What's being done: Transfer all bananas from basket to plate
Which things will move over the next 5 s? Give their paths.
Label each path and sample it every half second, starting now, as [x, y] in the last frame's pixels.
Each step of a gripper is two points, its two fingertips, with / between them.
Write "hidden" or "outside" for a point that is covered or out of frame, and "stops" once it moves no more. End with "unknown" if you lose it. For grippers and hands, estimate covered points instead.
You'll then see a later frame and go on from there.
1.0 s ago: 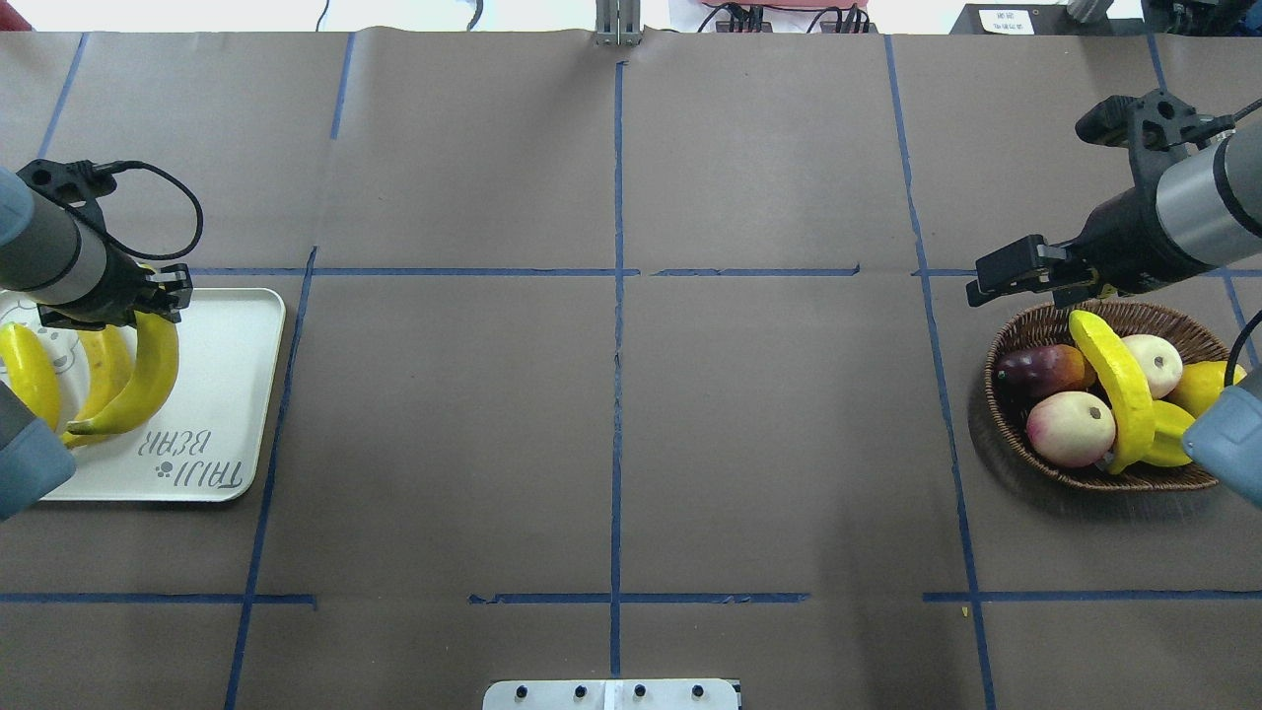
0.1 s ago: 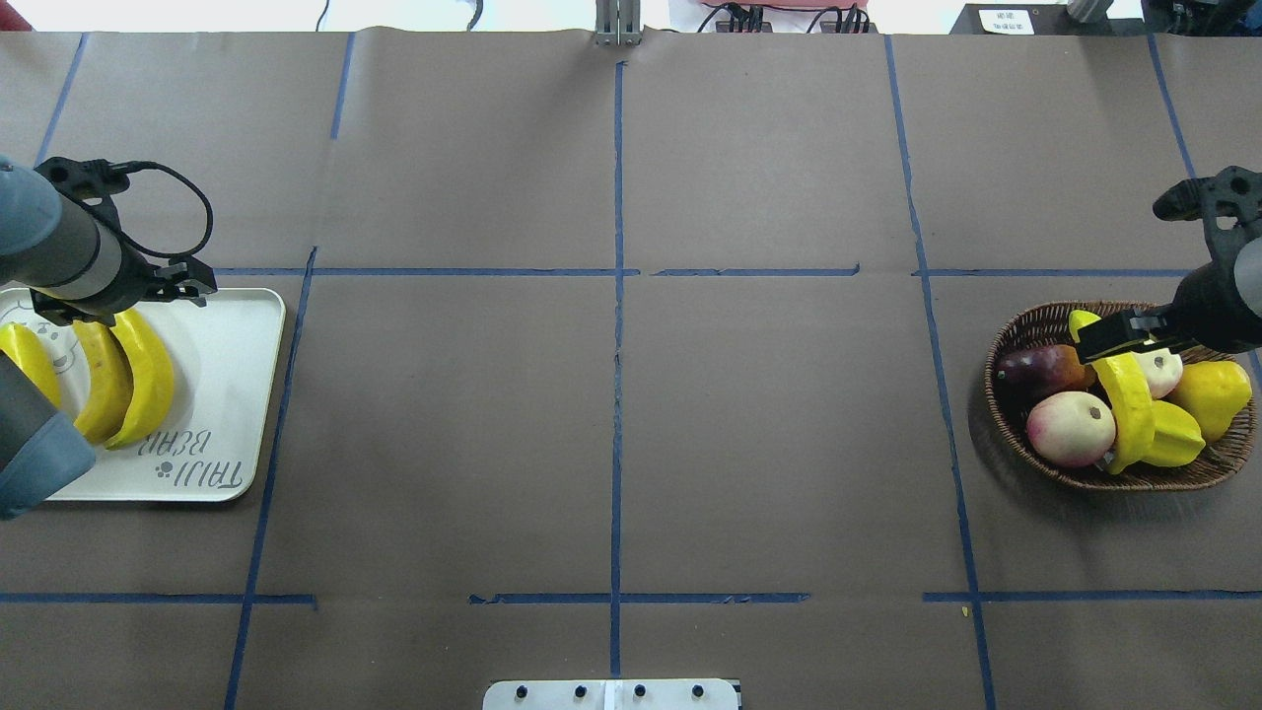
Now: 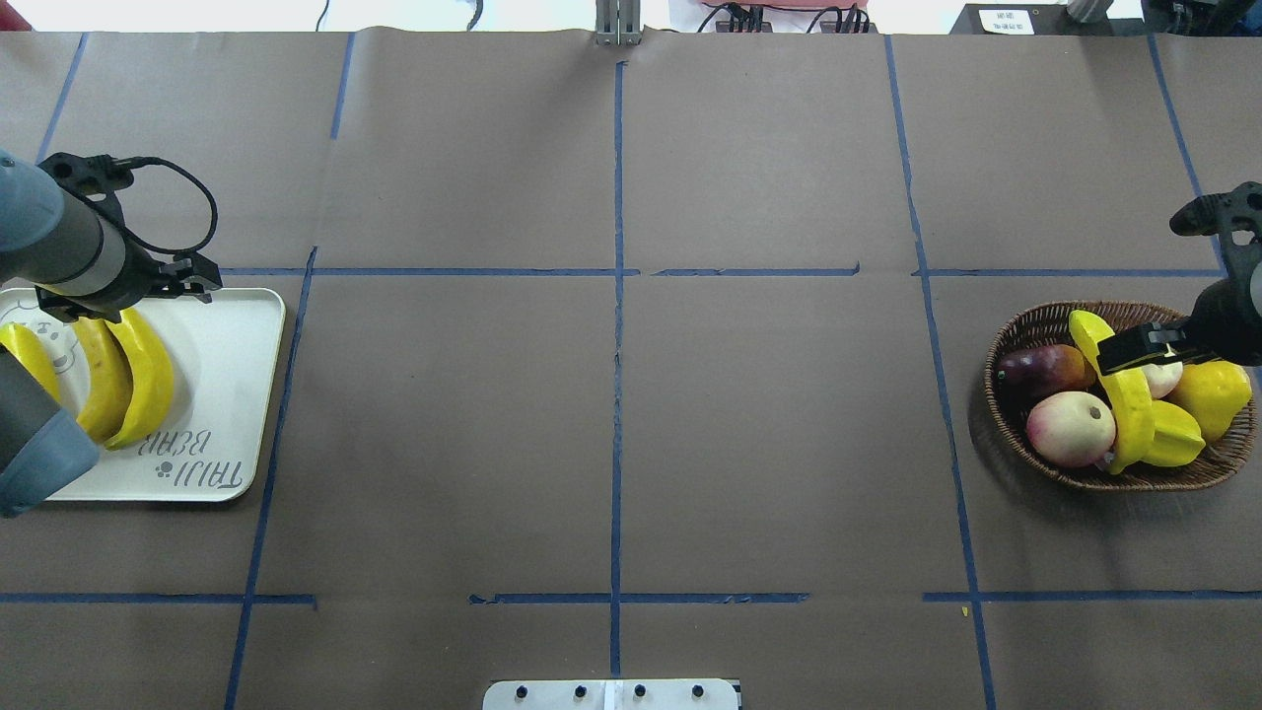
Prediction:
yellow banana: [1120, 383] [1120, 383] [1120, 383] [1119, 380] [1115, 364] [1071, 331] [892, 341] [712, 351] [686, 367] [671, 380] [665, 385]
robot's left gripper: [119, 313]/[203, 296] [129, 308]/[213, 291] [134, 305]/[217, 287] [138, 303]/[221, 285] [144, 303]/[227, 285] [228, 307]/[305, 287] [419, 288]/[481, 245] [534, 293]/[584, 228] [626, 314]/[675, 242] [652, 342]/[698, 278] [670, 326]/[688, 301]
robot's right gripper: [1104, 365]/[1189, 354] [1104, 381]/[1185, 372] [1092, 392]/[1166, 383] [1104, 395]/[1150, 389] [1121, 391]/[1151, 387] [1045, 326]/[1075, 322] [778, 328]/[804, 332] [690, 370]/[715, 374] [667, 382]/[692, 386] [665, 381]/[689, 386] [643, 371]/[674, 382]

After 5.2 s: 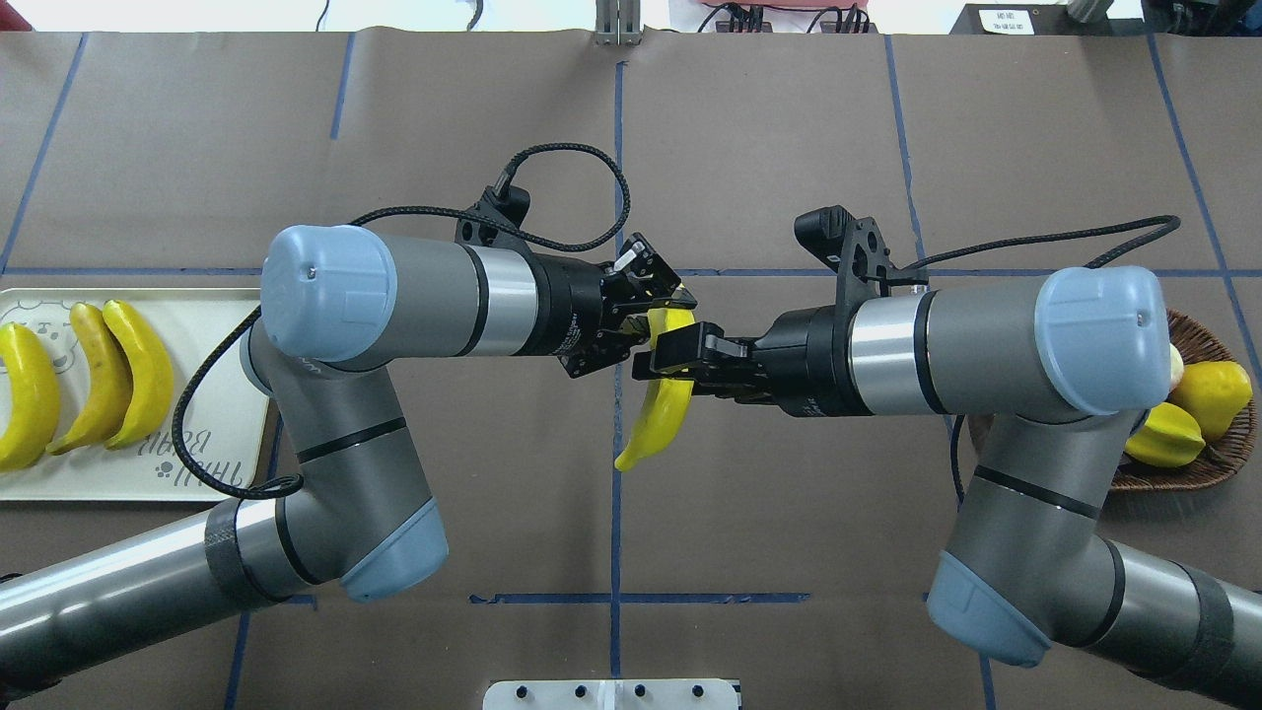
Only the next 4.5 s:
yellow banana: [663, 387] [628, 357] [505, 306] [292, 340] [205, 376] [176, 394] stops
robot's left gripper: [665, 319]/[683, 295] [604, 269]/[620, 244] [445, 269]/[463, 250] [259, 306]/[283, 296] [176, 339]/[204, 331] [128, 340]/[206, 322] outside/[45, 273] outside outside outside
robot's right gripper: [629, 362]/[678, 382] [636, 354]/[701, 382] [730, 291]/[793, 326] [828, 261]/[899, 278] [904, 275]/[978, 280] [1010, 263]/[1089, 255] [1216, 273]/outside outside outside outside

